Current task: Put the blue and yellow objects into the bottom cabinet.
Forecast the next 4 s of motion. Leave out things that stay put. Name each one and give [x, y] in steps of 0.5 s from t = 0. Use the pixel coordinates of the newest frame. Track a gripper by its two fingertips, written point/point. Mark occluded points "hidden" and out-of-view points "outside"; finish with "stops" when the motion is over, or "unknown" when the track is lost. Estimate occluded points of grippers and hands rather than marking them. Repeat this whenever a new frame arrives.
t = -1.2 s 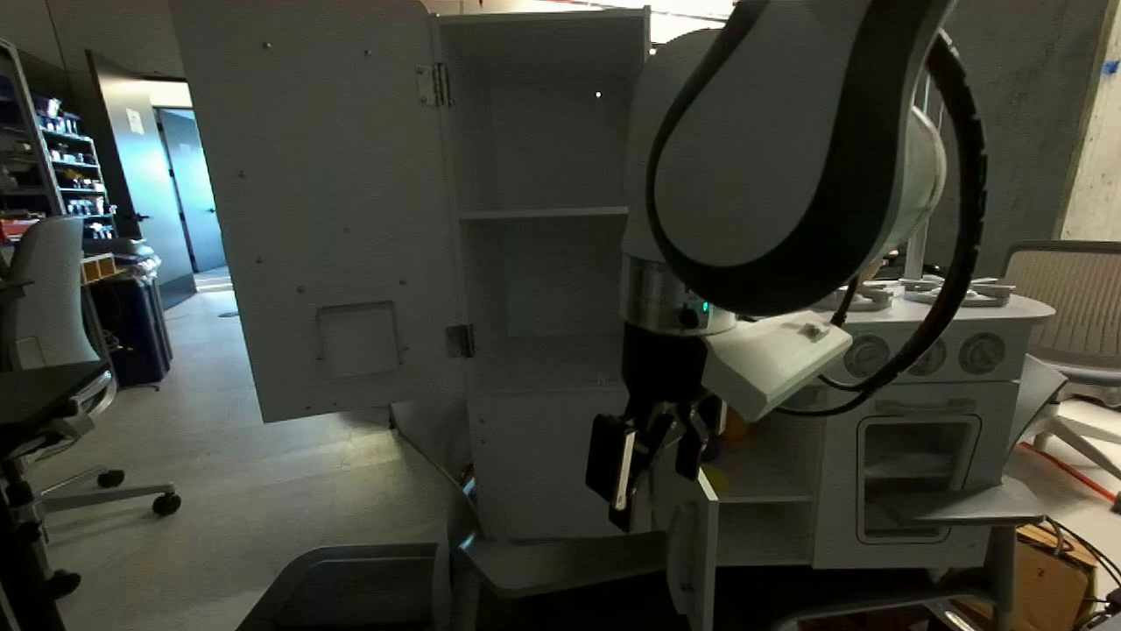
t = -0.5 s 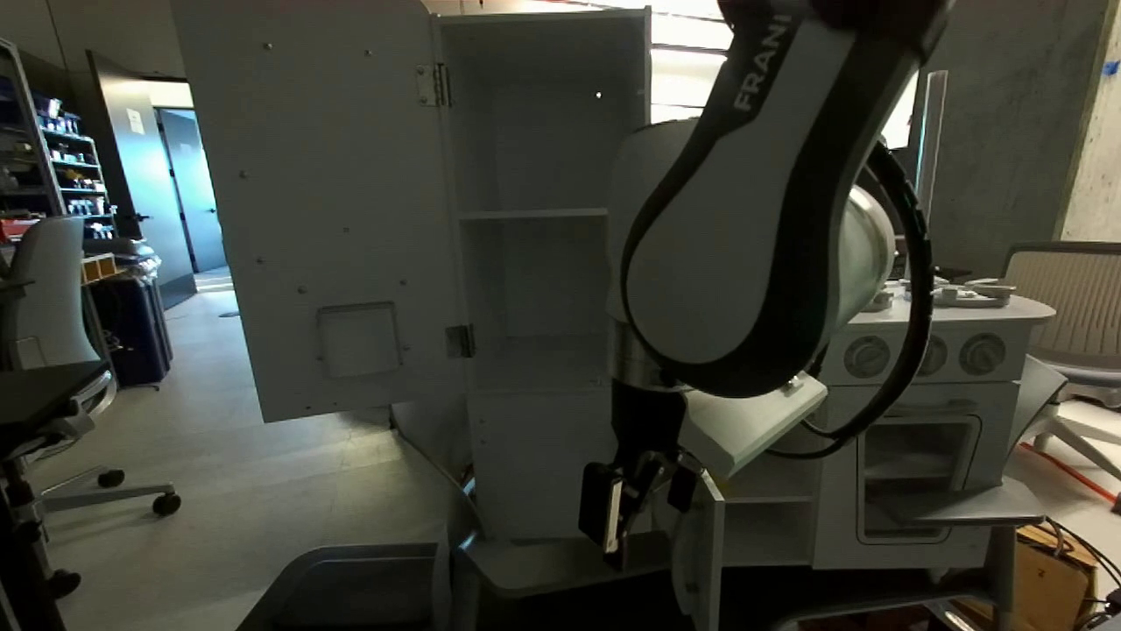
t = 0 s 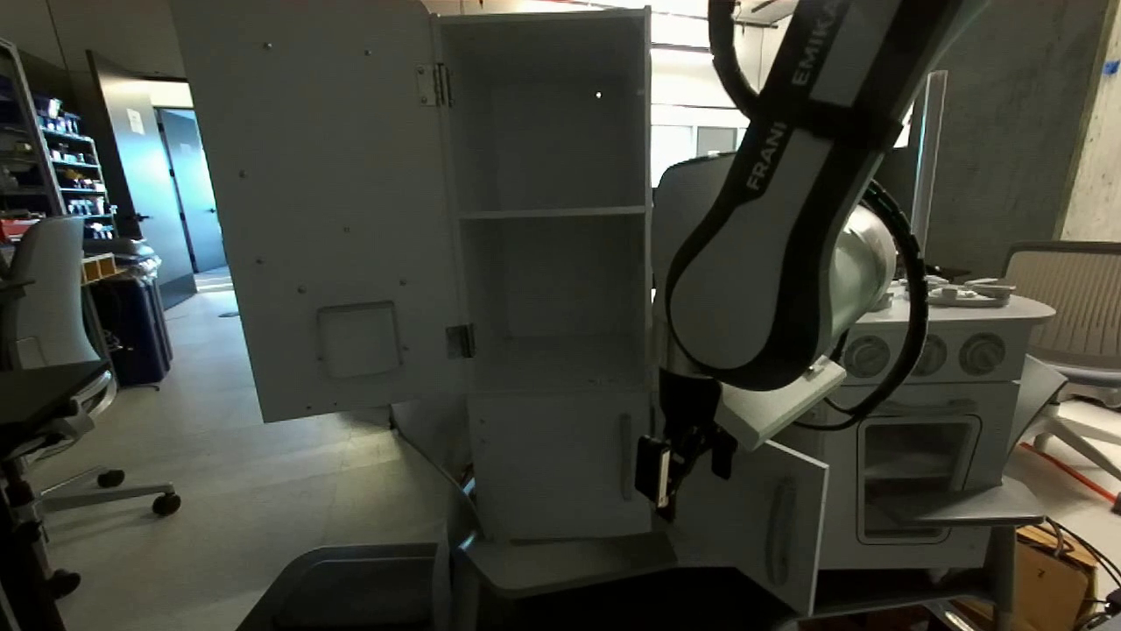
small white cabinet door: [737, 501] [744, 459] [739, 449] stops
gripper: [719, 475]/[669, 514] [764, 430]/[718, 461] [772, 429]/[725, 457] [777, 430]/[726, 452] [795, 426]/[743, 448] [818, 387]/[763, 410] [853, 321]/[806, 347] [958, 242]/[938, 257] outside

